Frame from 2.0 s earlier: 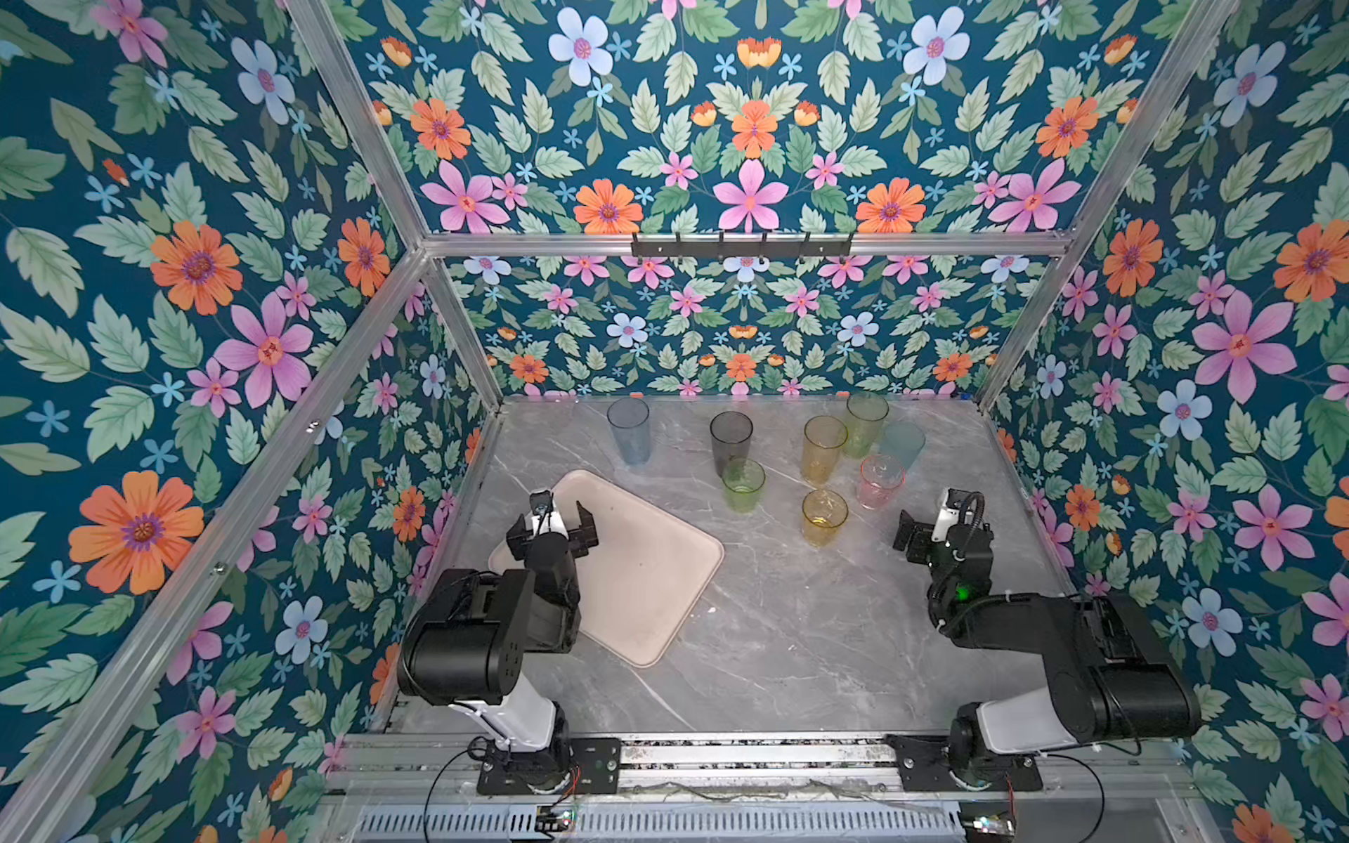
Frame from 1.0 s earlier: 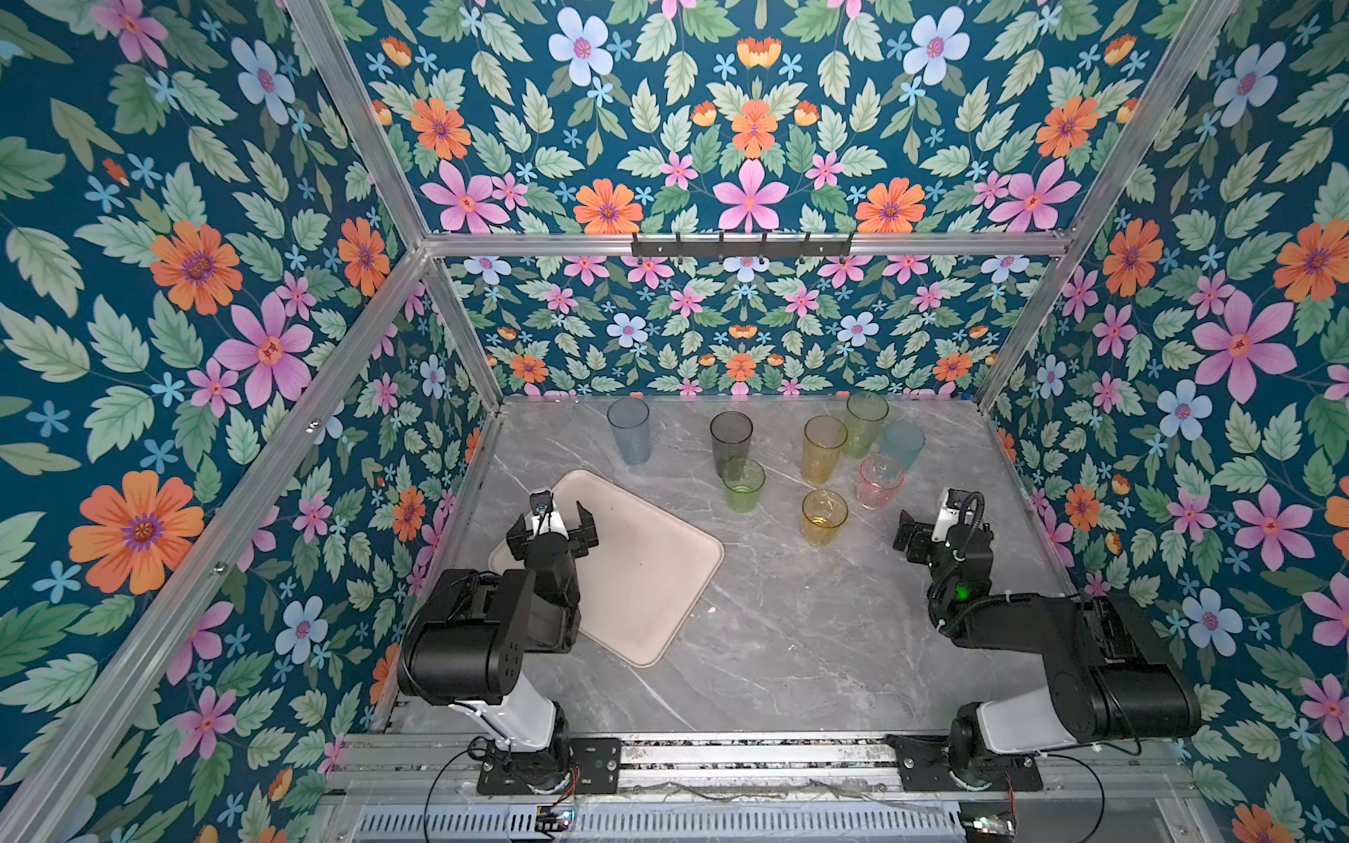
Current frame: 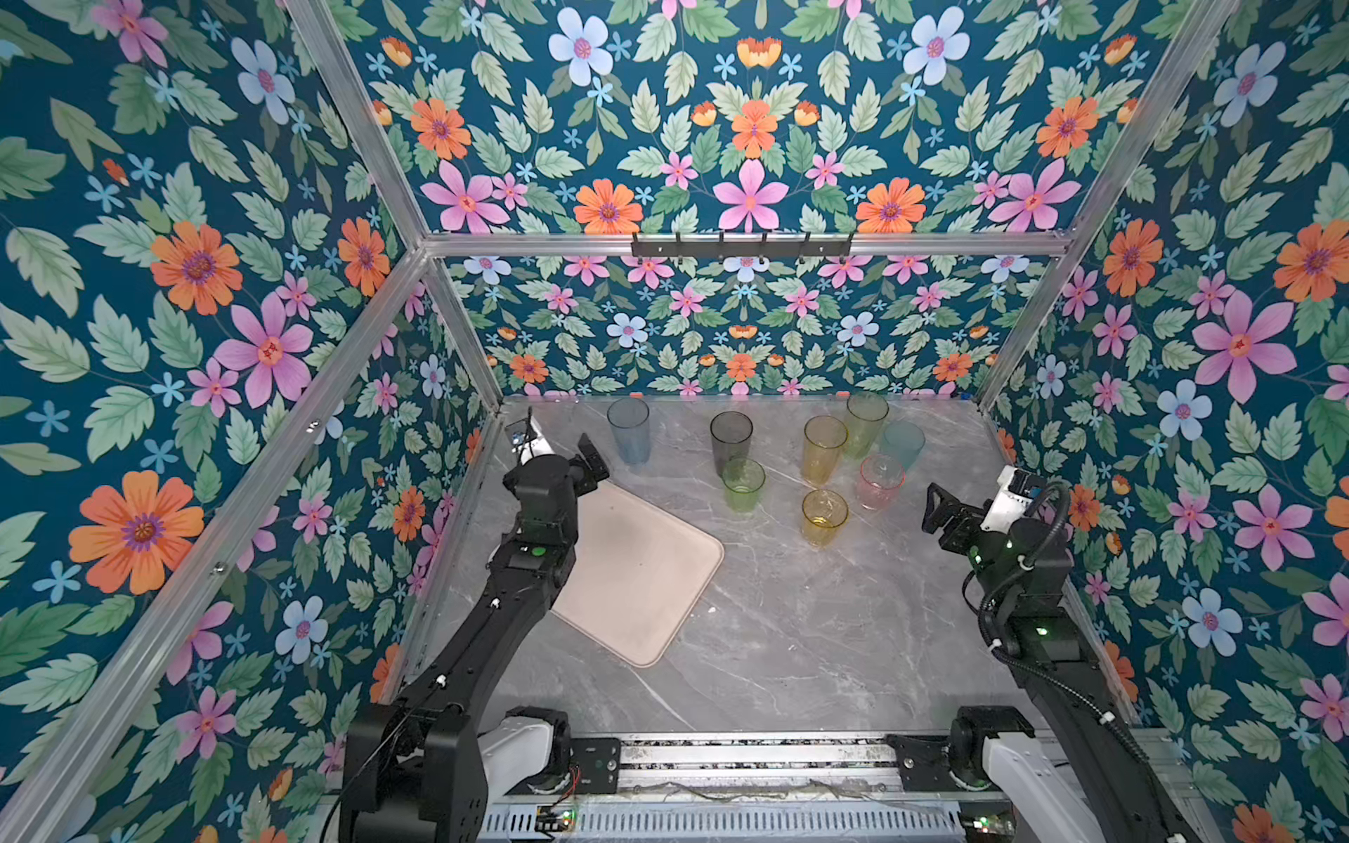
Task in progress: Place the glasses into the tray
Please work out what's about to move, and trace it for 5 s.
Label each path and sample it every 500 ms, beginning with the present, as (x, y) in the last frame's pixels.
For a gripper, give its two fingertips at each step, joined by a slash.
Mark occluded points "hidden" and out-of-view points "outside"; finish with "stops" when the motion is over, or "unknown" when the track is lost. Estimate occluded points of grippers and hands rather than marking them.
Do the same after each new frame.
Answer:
beige tray: (607, 565) (607, 565) (607, 565) (607, 565) (614, 567) (636, 576) (672, 588) (708, 604) (734, 612) (744, 617) (748, 620)
left gripper: (531, 449)/(584, 434) (632, 489)/(658, 481) (691, 573)/(685, 600) (693, 609)/(681, 634) (706, 619)/(696, 639) (734, 627)/(727, 644) (779, 633)/(773, 648) (823, 633)/(816, 647) (849, 625)/(843, 640) (858, 624)/(852, 639) (839, 614)/(833, 631)
right gripper: (932, 485)/(925, 527) (858, 510)/(883, 546) (789, 539)/(816, 566) (766, 543)/(793, 571) (770, 540)/(795, 568) (785, 530)/(809, 561) (813, 524)/(835, 557) (840, 519)/(861, 553) (852, 523)/(873, 556) stops

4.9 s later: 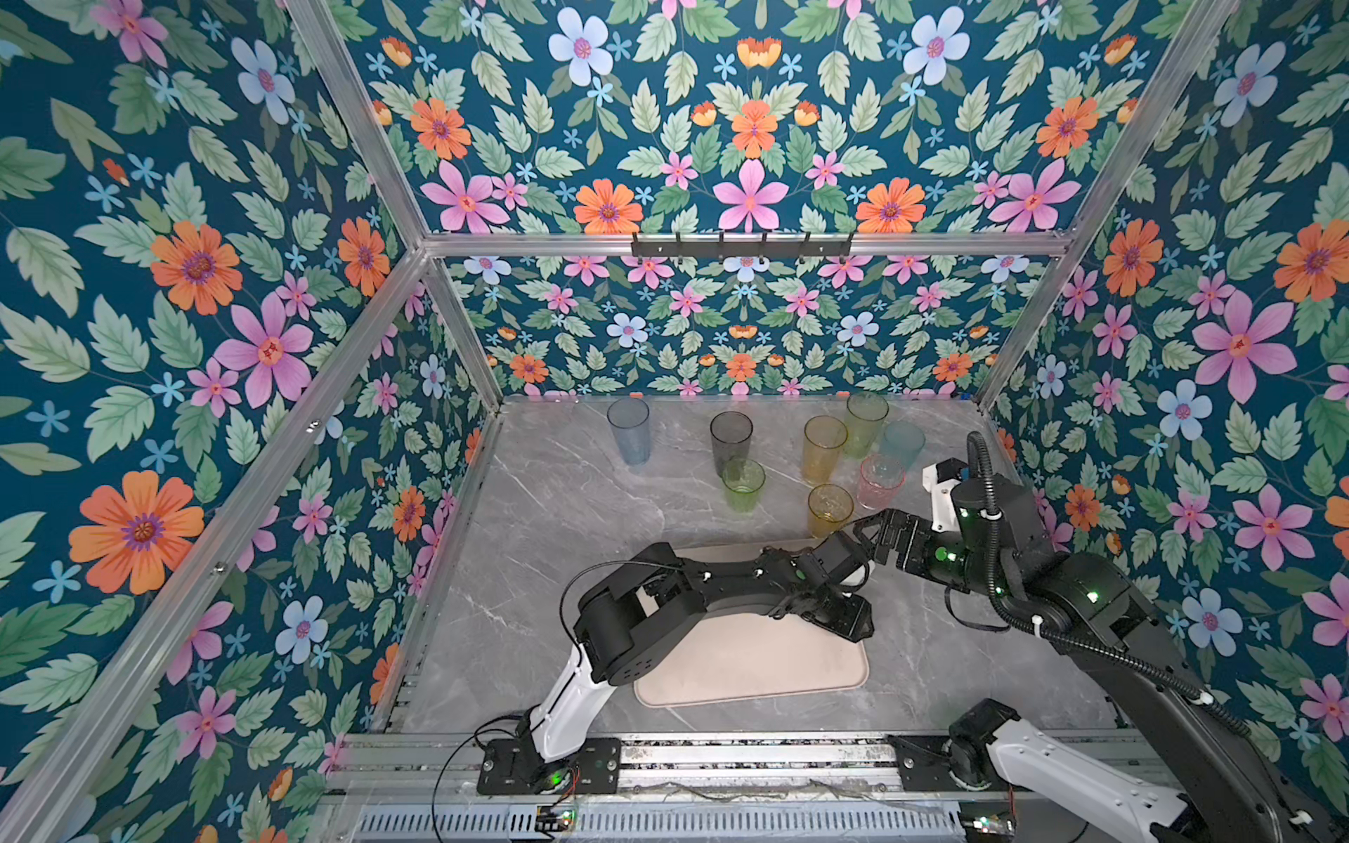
left gripper: (864, 624)/(858, 639) (769, 588)/(763, 609) (697, 602)/(689, 624) (657, 610)/(649, 631) (669, 597)/(661, 618) (674, 558)/(667, 581) (650, 498)/(653, 507) (608, 430)/(626, 417) (605, 415)/(624, 403) (610, 423)/(628, 413) (612, 425)/(627, 418)
right gripper: (856, 527)/(877, 561) (849, 540)/(873, 569) (827, 542)/(852, 569) (811, 544)/(836, 568) (807, 543)/(832, 567) (804, 542)/(830, 567) (801, 542)/(826, 569) (795, 540)/(820, 573) (787, 535)/(813, 571) (778, 530)/(804, 567) (775, 528)/(800, 566)

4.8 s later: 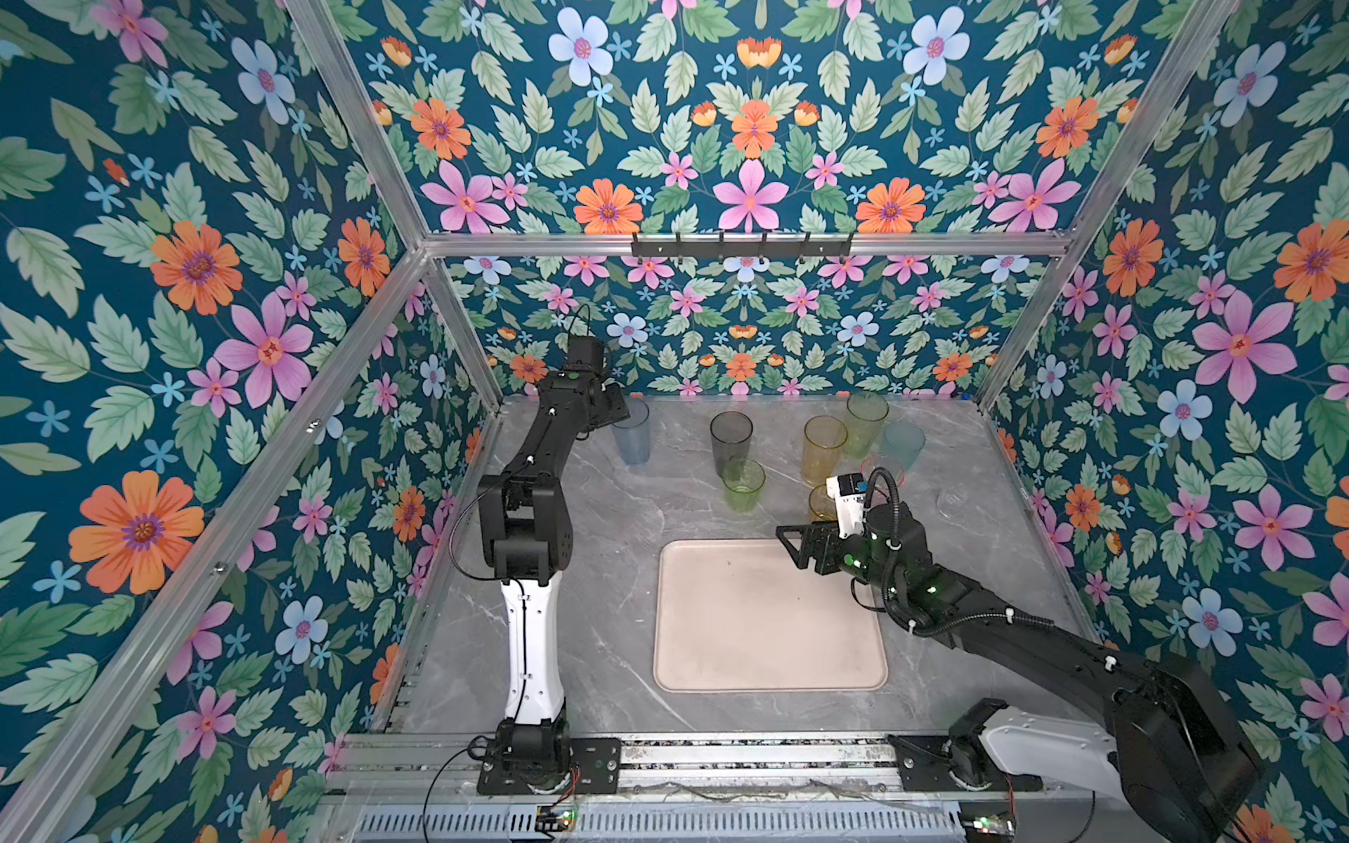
tall blue glass: (630, 430) (630, 427) (630, 425) (628, 422) (625, 432) (650, 462) (685, 506) (695, 533) (692, 544) stops
left gripper: (611, 426)/(628, 417) (613, 425)/(626, 418) (615, 424)/(625, 419) (613, 422)/(621, 418) (609, 430)/(617, 426) (632, 458)/(641, 454) (667, 496)/(675, 493) (679, 522)/(687, 519) (677, 533)/(685, 531) stops

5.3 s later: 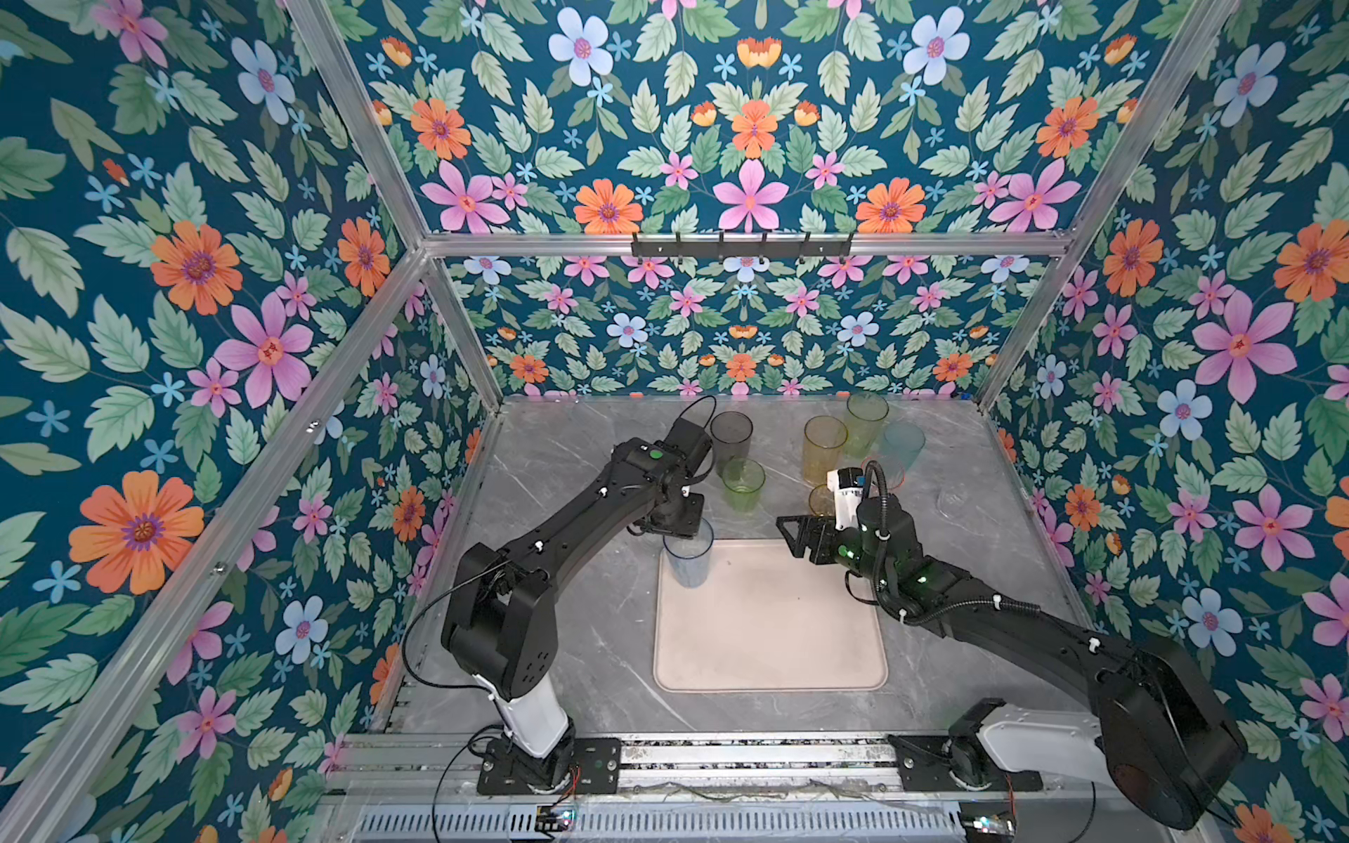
left gripper: (674, 535)/(694, 533) (674, 510)/(696, 508) (674, 463)/(697, 460) (680, 432)/(702, 430) (690, 428)/(711, 425) (699, 430)/(720, 426) (708, 436)/(727, 432) (712, 440)/(731, 436) (716, 440)/(729, 436) (715, 433)/(724, 429) (711, 424)/(720, 420)

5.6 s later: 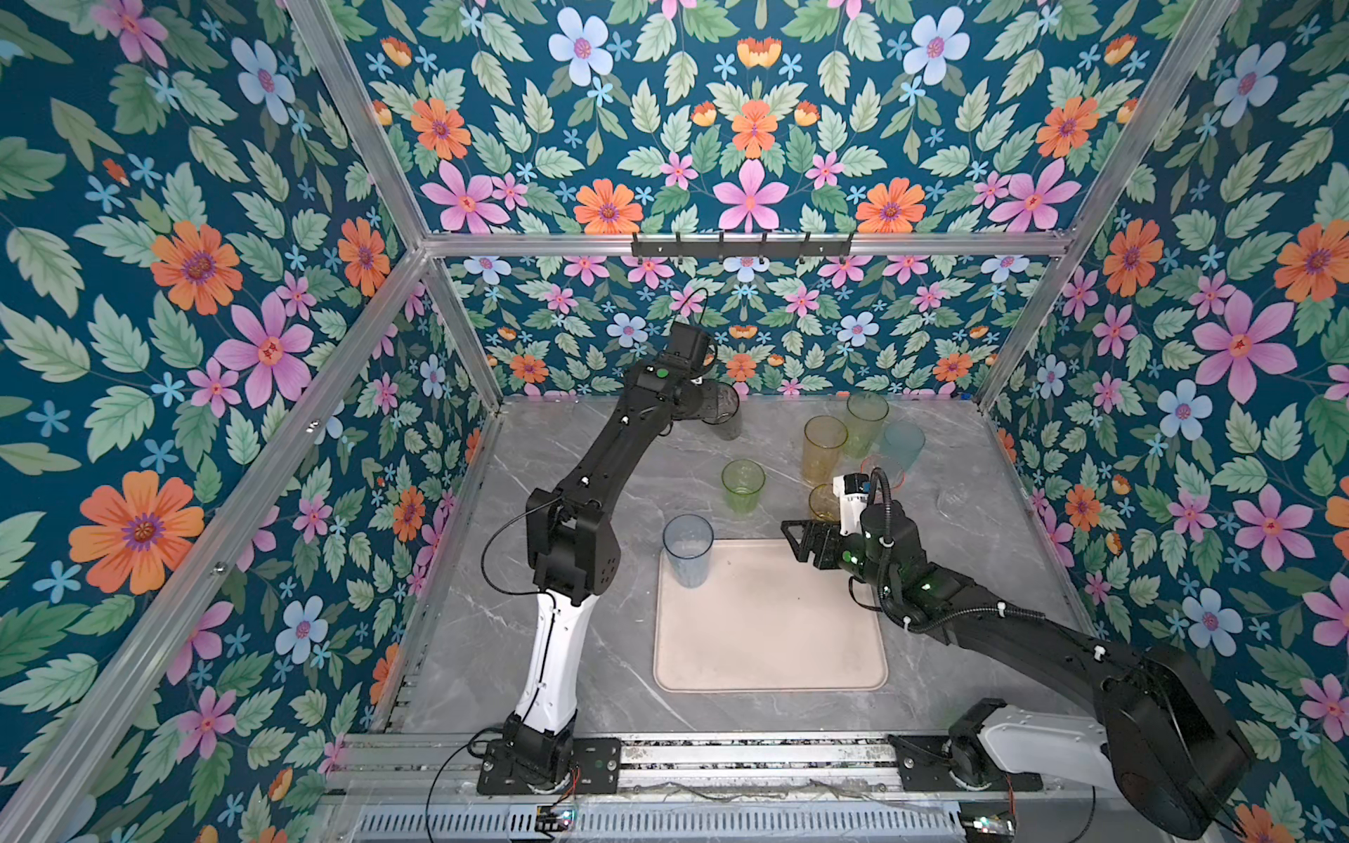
tall dark grey glass: (721, 411) (696, 409) (671, 416) (632, 456) (611, 510) (614, 560) (631, 591) (653, 599) (676, 599) (688, 599) (689, 601)
left gripper: (706, 413)/(715, 409) (679, 414)/(687, 409) (652, 420)/(661, 416) (613, 456)/(621, 452) (594, 512)/(602, 507) (594, 562)/(603, 557) (608, 592)/(617, 588) (631, 598)/(639, 594) (656, 597)/(664, 593) (672, 598)/(680, 594) (674, 601)/(684, 597)

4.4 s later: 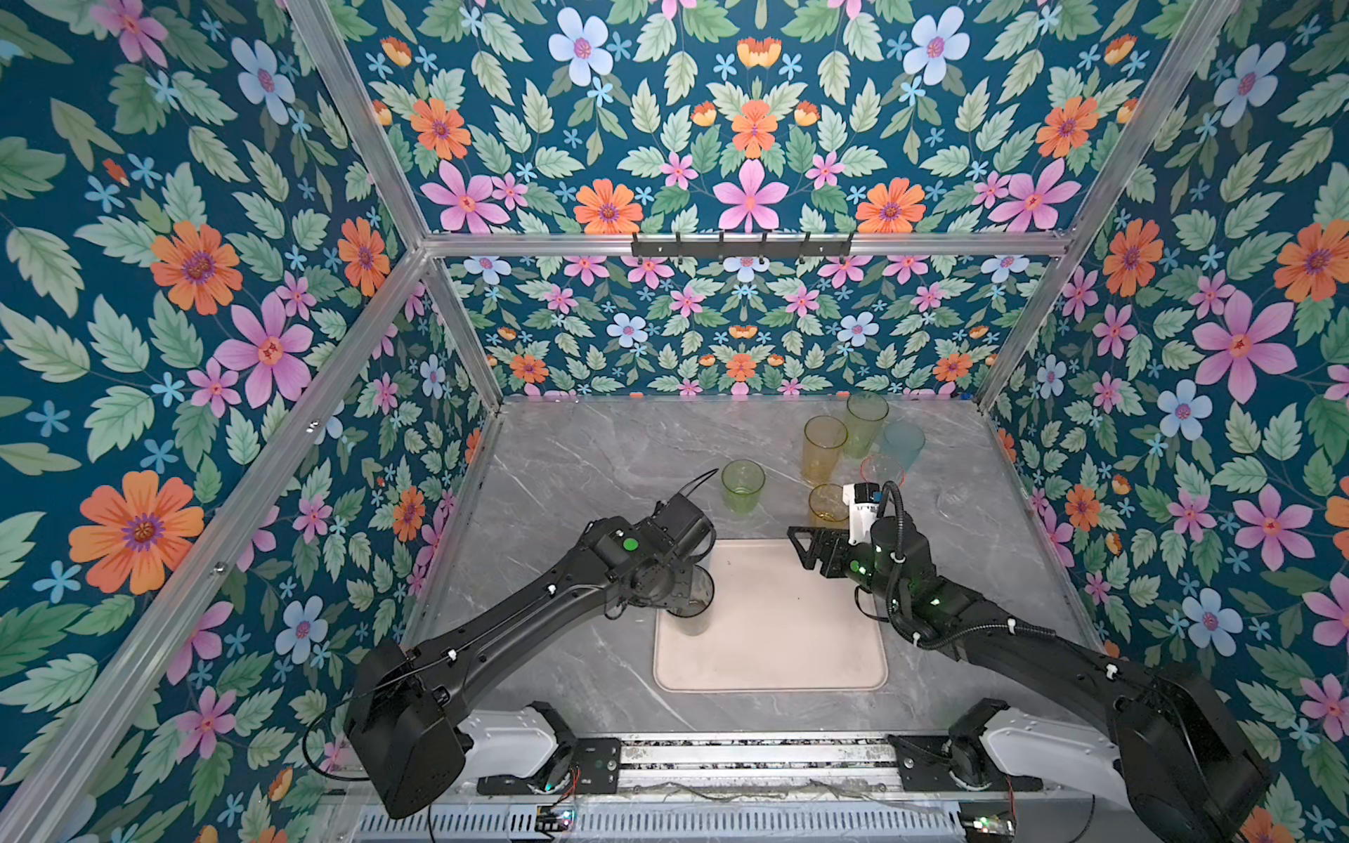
left gripper: (670, 596)/(679, 592) (674, 601)/(683, 597) (674, 603)/(685, 598) (672, 601)/(690, 597) (673, 594)/(694, 589) (681, 549)/(704, 545) (714, 477)/(737, 472) (744, 450)/(766, 446) (773, 447)/(794, 445) (791, 448)/(812, 446) (803, 454)/(822, 450)
right gripper: (788, 529)/(807, 567) (789, 529)/(808, 569) (790, 529)/(809, 569) (790, 529)/(809, 569) (791, 529)/(810, 569) (794, 527)/(812, 567) (810, 523)/(825, 563) (822, 521)/(834, 561) stops

